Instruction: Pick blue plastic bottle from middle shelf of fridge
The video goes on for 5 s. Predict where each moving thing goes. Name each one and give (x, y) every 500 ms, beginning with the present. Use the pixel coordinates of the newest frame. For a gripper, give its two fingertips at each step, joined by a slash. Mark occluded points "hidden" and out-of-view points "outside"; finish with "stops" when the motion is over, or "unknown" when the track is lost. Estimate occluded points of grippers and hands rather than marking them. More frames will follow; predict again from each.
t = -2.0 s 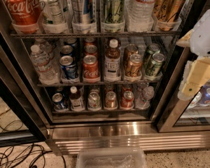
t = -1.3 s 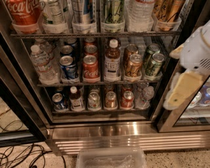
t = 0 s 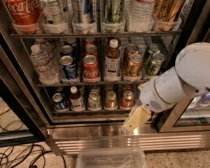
robot gripper with yellow fingers: (124, 130)/(138, 87) (115, 136)/(134, 93) (104, 140)/(129, 98) (99, 125)/(130, 90) (100, 106)/(137, 80) (97, 100)/(137, 78) (95, 98)/(137, 77) (95, 92)/(132, 74) (95, 86)/(127, 71) (96, 82)/(123, 70) (96, 79)/(120, 69)

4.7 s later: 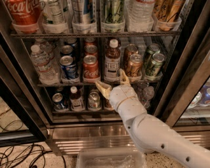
robot gripper with yellow fingers: (96, 81)/(121, 69) (96, 78)/(119, 69) (97, 75)/(119, 68) (98, 72)/(120, 67) (100, 70)/(122, 65) (100, 68)/(123, 63) (101, 67)/(123, 62) (102, 66)/(122, 62) (102, 66)/(121, 62) (103, 66)/(122, 63) (104, 66)/(123, 64)

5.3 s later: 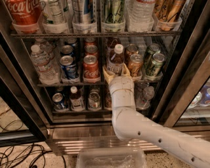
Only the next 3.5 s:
tea bottle with white cap: (115, 64) (115, 60) (115, 56) (118, 49) (118, 51) (118, 57) (118, 61) (116, 64)
tea bottle with white cap: (112, 52) (112, 53) (112, 54) (112, 59) stops
robot gripper with yellow fingers: (104, 66)/(124, 64) (104, 63)/(125, 60) (104, 59)/(125, 57) (106, 57)/(128, 53) (106, 59)/(128, 55) (106, 63)/(128, 60) (106, 66)/(128, 63) (104, 68)/(126, 65)

